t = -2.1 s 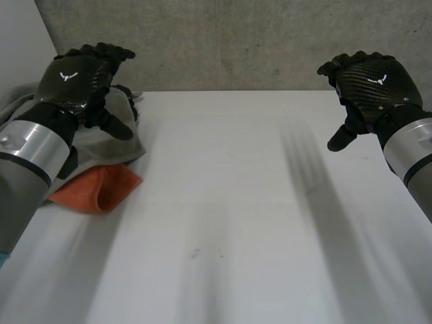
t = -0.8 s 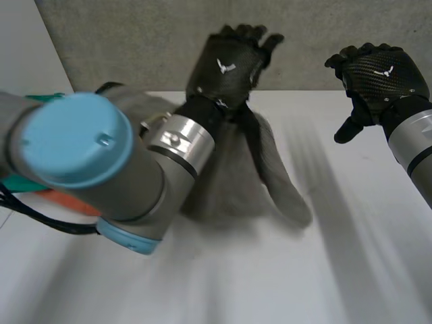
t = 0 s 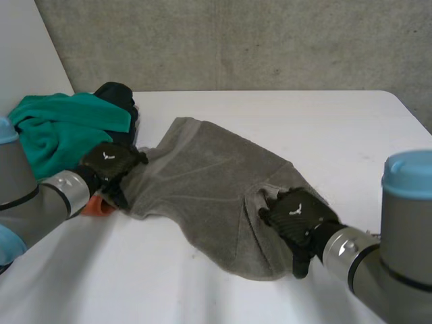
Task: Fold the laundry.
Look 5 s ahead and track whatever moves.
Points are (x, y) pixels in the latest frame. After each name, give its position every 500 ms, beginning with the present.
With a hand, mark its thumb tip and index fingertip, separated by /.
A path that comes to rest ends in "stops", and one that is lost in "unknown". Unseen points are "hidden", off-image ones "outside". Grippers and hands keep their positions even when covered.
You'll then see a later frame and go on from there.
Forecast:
gray towel: (227, 197) (224, 190) (231, 180) (248, 168) (269, 160) (264, 120) (258, 102) (259, 158) (267, 178) (276, 202) (278, 189)
left robot hand: (124, 205)/(145, 160) (119, 211)/(141, 167) (117, 214)/(139, 172) (111, 167)/(126, 139) (114, 113)/(126, 88) (133, 93)/(142, 69) (138, 110)/(146, 85) (142, 170)/(154, 148) (145, 194)/(158, 174) (162, 190)/(176, 171) (172, 156)/(186, 120)
right robot hand: (300, 273)/(262, 213) (297, 227)/(277, 189) (332, 204)/(317, 172) (368, 182)/(353, 150) (407, 145)/(389, 114) (401, 103)/(386, 72) (379, 126)/(367, 96) (373, 195)/(364, 172) (400, 205)/(390, 182) (406, 191)/(390, 165) (393, 181)/(376, 142)

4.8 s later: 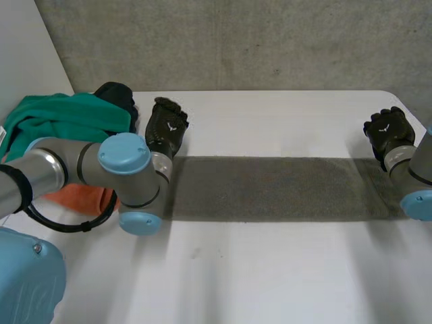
gray towel: (278, 189) (283, 190) (310, 195) (285, 196) (265, 195) (253, 192) (244, 196) (244, 199) (244, 199) (285, 183) (354, 157)
left robot hand: (174, 147)/(186, 126) (169, 164)/(184, 114) (162, 166)/(179, 107) (158, 170)/(175, 108) (178, 177)/(198, 115) (174, 173)/(193, 110) (197, 184)/(214, 120) (212, 207)/(231, 149) (209, 199)/(239, 137) (210, 187)/(246, 121) (211, 186)/(246, 120)
right robot hand: (381, 161)/(367, 131) (405, 202)/(384, 154) outside (217, 201)/(205, 172) (291, 215)/(274, 188) (266, 225)/(245, 197) (257, 210)/(238, 164) (282, 205)/(264, 151) (278, 226)/(262, 172) (313, 215)/(305, 167) (374, 179)/(377, 141)

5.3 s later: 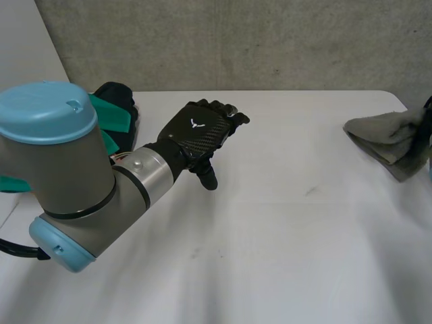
gray towel: (395, 141) (406, 144) stops
green towel: (61, 136) (61, 136) (61, 136) (60, 138) (111, 132) (215, 151) (267, 213) (267, 213) (262, 186) (232, 96) (247, 178)
left robot hand: (212, 186)/(246, 120) (212, 189)/(246, 124) (201, 176)/(231, 110) (125, 142)/(139, 91) (106, 130)/(114, 103) (180, 137)/(194, 94) (174, 203)/(193, 146) (157, 228)/(167, 188) (161, 167)/(168, 146) (137, 66)/(144, 37) (145, 166)/(155, 138)
right robot hand: (410, 157)/(420, 125) outside outside outside (333, 183)/(308, 125) (347, 189)/(324, 132) (333, 202)/(306, 149) (244, 216)/(213, 177) (260, 151)/(247, 132) (350, 45)/(335, 31) (345, 203)/(314, 156)

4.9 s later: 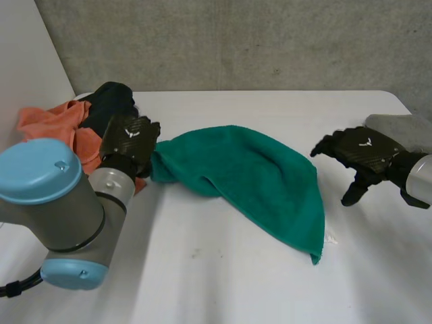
green towel: (248, 180) (240, 169) (231, 159) (235, 108) (240, 57) (204, 117) (175, 122) (214, 145) (253, 169) (257, 81) (249, 129)
left robot hand: (146, 171)/(156, 144) (141, 145)/(151, 116) (137, 119)/(146, 88) (126, 60)/(135, 44) (115, 0)/(123, 0) (133, 111)/(142, 82) (116, 61)/(130, 17) (125, 94)/(139, 60) (135, 127)/(148, 103) (121, 38)/(131, 20) (132, 148)/(143, 127)
right robot hand: (346, 202)/(313, 154) (339, 206)/(315, 165) (331, 209)/(317, 176) outside outside (344, 167)/(328, 112) (249, 176)/(241, 120) (307, 161)/(295, 121) (365, 146)/(348, 121) (396, 42)/(385, 20) (364, 148)/(351, 123)

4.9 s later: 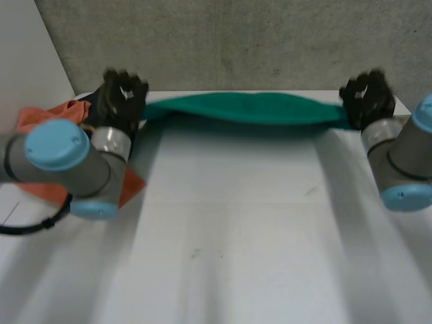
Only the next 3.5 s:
green towel: (246, 110) (260, 205) (266, 191) (278, 187) (294, 189) (295, 189) (249, 187) (250, 193)
left robot hand: (135, 122)/(145, 100) (121, 255)/(137, 238) (150, 168)/(164, 147) (159, 141)/(172, 109) (154, 152)/(169, 106) (147, 162)/(164, 103) (146, 165)/(163, 102) (184, 159)/(204, 94)
right robot hand: (354, 124)/(343, 98) (402, 243)/(382, 221) (373, 176)/(360, 154) outside outside outside (221, 190)/(207, 162) (286, 196)/(270, 137)

